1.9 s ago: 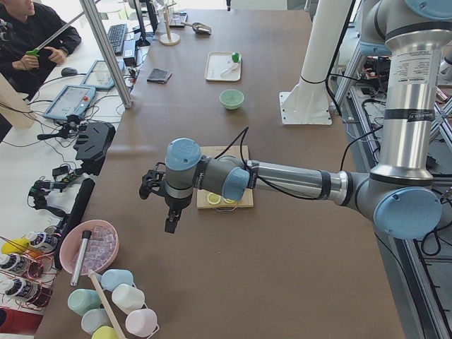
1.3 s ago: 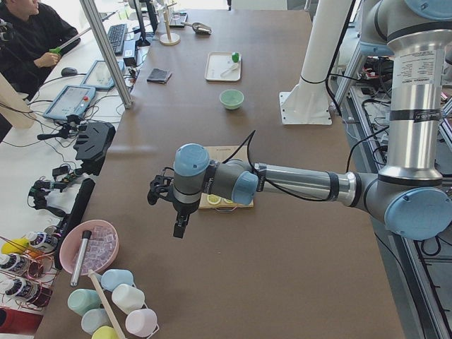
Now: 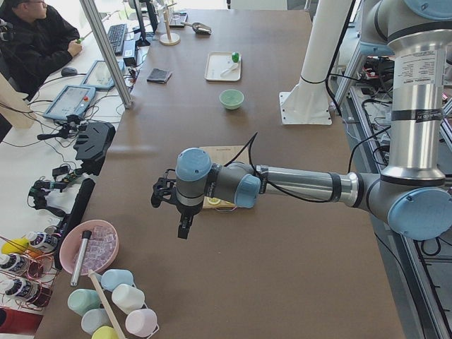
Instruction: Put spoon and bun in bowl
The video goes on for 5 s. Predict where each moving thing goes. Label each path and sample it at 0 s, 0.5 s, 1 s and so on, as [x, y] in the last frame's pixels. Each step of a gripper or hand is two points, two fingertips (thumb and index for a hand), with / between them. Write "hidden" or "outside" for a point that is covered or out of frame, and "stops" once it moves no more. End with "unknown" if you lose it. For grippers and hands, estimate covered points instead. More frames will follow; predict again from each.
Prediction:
robot's left gripper: [184, 235]/[191, 211] [185, 235]/[192, 211] [185, 235]/[191, 210] [185, 234]/[191, 210] [182, 227]/[190, 203] [175, 204]/[184, 181] [169, 189]/[181, 168] [173, 187]/[185, 168] stops
robot's right gripper: [229, 10]/[230, 4] [229, 10]/[230, 4] [229, 9]/[229, 4] [229, 9]/[229, 4] [227, 7]/[226, 1] [220, 12]/[217, 7] [217, 31]/[211, 26] [222, 52]/[214, 47] [227, 64]/[219, 59] [229, 71]/[221, 65] [229, 74]/[224, 69]

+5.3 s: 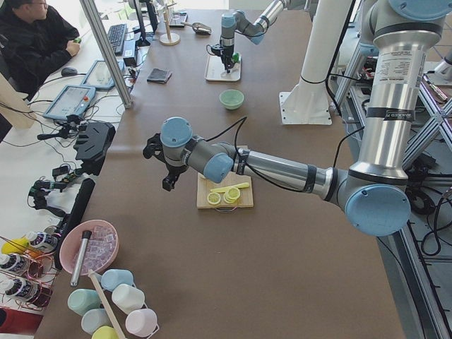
white spoon: [230, 69] [226, 67] [222, 65] [217, 64] [215, 64] [216, 67] [219, 71] [222, 76] [227, 85] [230, 91] [229, 93]
white bun: [205, 172] [205, 172] [205, 172] [205, 172] [205, 172] [205, 172] hidden hidden hidden [203, 126] [202, 125]
metal rod with green handle: [94, 27] [95, 27] [97, 30] [99, 33] [100, 35] [100, 35] [99, 34] [98, 32] stops
hand on the left: [75, 41]/[80, 45] [76, 41]/[81, 45] [79, 43]/[84, 46] [84, 45]/[88, 47] [87, 46]/[92, 48] [87, 46]/[92, 49] [84, 44]/[90, 48] stops
robot's left gripper: [172, 187]/[185, 168] [172, 186]/[184, 167] [175, 181]/[188, 163] [185, 176]/[198, 160] [196, 173]/[206, 159] [197, 178]/[208, 164] [203, 174]/[206, 168] [204, 146]/[206, 142] [200, 127]/[201, 125] stops
robot's right gripper: [228, 74]/[225, 71] [225, 73]/[224, 71] [215, 65]/[214, 64] [209, 64]/[208, 63] [209, 67]/[209, 67] [210, 70]/[211, 69] [211, 71]/[211, 70] [216, 79]/[217, 78] [223, 88]/[223, 87] [223, 94]/[224, 93] [222, 95]/[222, 94]

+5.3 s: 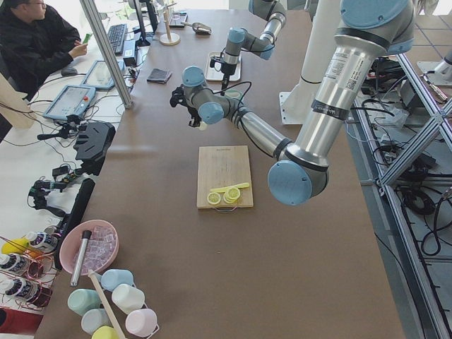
white bun: [202, 125] hidden hidden hidden hidden [230, 103] stops
robot's left gripper: [198, 126]/[199, 124] [200, 116]/[201, 113] [215, 97]/[216, 95] [227, 94]/[227, 92] [229, 95]/[231, 86] [230, 95]/[231, 81] [225, 96]/[227, 82] [207, 111]/[213, 98] [178, 156]/[187, 142] [161, 221]/[168, 199] [162, 249]/[166, 221]
robot's right gripper: [221, 96]/[221, 94] [214, 89]/[216, 84] [208, 67]/[209, 62] [209, 54]/[207, 48] [209, 52]/[207, 46] [205, 45]/[203, 39] [206, 35]/[203, 29] [213, 26]/[210, 19] [219, 20]/[217, 13] [222, 18]/[221, 11] [222, 14]/[222, 8]

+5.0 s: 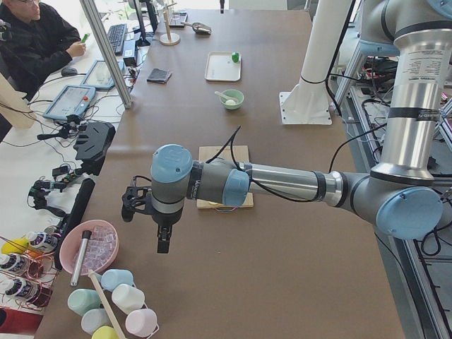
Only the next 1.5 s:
robot's left gripper: [162, 249]/[166, 221] [171, 250]/[173, 222] [177, 238]/[181, 213] [177, 235]/[182, 210]

